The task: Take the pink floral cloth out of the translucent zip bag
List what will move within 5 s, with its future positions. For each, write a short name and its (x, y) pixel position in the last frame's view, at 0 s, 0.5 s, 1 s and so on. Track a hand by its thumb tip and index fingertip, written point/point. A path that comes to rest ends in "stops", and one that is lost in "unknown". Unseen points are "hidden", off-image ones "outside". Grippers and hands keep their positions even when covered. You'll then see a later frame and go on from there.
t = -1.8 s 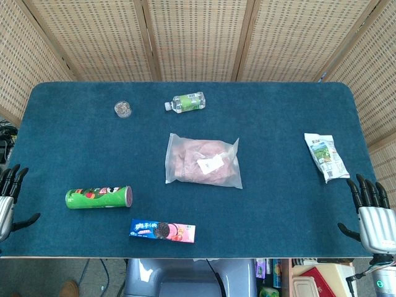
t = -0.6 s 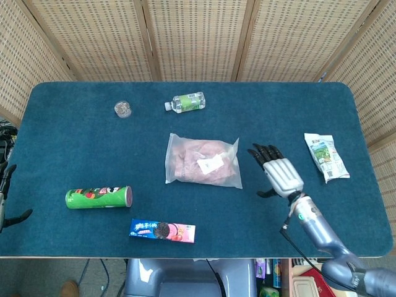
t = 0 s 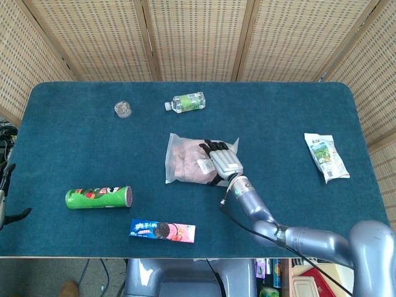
translucent zip bag: (203, 161) (203, 161) (199, 162) (192, 164) (182, 166) (174, 166) (169, 165) (166, 166) (166, 167) (168, 169) (170, 170)
pink floral cloth: (202, 161) (202, 161) (197, 162) (190, 164) (180, 165) (172, 165) (167, 165) (164, 165) (164, 166) (167, 167) (168, 169)
left robot hand: (31, 209)/(15, 164) (31, 209)/(15, 164) (33, 209)/(19, 165) (44, 196)/(34, 150) (82, 179)/(82, 142) (121, 171)/(127, 140) (133, 172)/(142, 141) (135, 174)/(147, 142) (139, 174)/(151, 144) (146, 173)/(158, 149) (151, 171)/(162, 151)
right robot hand: (209, 184)/(200, 145) (213, 183)/(207, 145) (213, 179)/(209, 160) (208, 180)/(204, 162) (199, 181)/(194, 164) (193, 181)/(187, 163) (187, 181)/(182, 163) (184, 180)/(178, 162) (183, 180)/(177, 162) (182, 181)/(177, 162) (184, 183)/(178, 165)

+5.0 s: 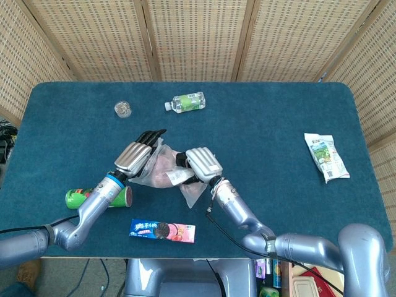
translucent zip bag: (170, 170) (170, 171) (174, 168) (178, 167) stops
pink floral cloth: (168, 169) (169, 170) (173, 168) (177, 166) stops
left robot hand: (151, 171)/(162, 151) (153, 171)/(162, 153) (156, 168)/(165, 152) (160, 166)/(167, 151) (161, 167)/(169, 153) (161, 168)/(169, 154) (160, 168)/(167, 155) (160, 169)/(167, 156) stops
right robot hand: (184, 183)/(178, 165) (191, 194)/(178, 153) (228, 196)/(209, 164) (253, 198)/(231, 179) (229, 200)/(213, 201) (214, 200)/(204, 201) (205, 197)/(199, 199) (201, 195)/(196, 199) (199, 193)/(194, 197) (197, 191)/(192, 196) (195, 190)/(191, 195)

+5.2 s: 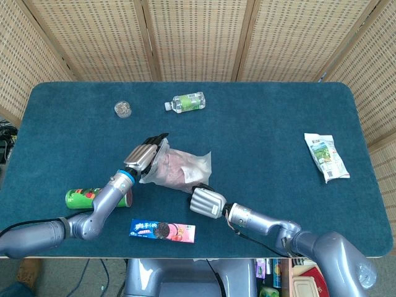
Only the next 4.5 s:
translucent zip bag: (178, 169) (178, 169) (176, 170) (176, 169) (176, 166) (187, 160) (213, 153) (229, 151) (236, 157) (236, 157)
pink floral cloth: (176, 168) (176, 168) (175, 169) (175, 168) (170, 164) (147, 149) (90, 120) (80, 130) (87, 148) (87, 148)
left robot hand: (157, 169)/(163, 157) (157, 169)/(163, 158) (155, 169)/(161, 158) (155, 167)/(159, 158) (148, 162)/(154, 151) (126, 148)/(134, 128) (79, 119)/(78, 103) (63, 128)/(59, 107) (54, 153)/(37, 108) (41, 174)/(19, 127)
right robot hand: (195, 189)/(191, 195) (194, 189)/(190, 195) (192, 190)/(189, 196) (193, 190)/(189, 196) (199, 188)/(196, 194) (218, 179)/(214, 185) (245, 160)/(240, 166) (263, 157)/(256, 157) (277, 170)/(266, 145) (306, 187)/(299, 147)

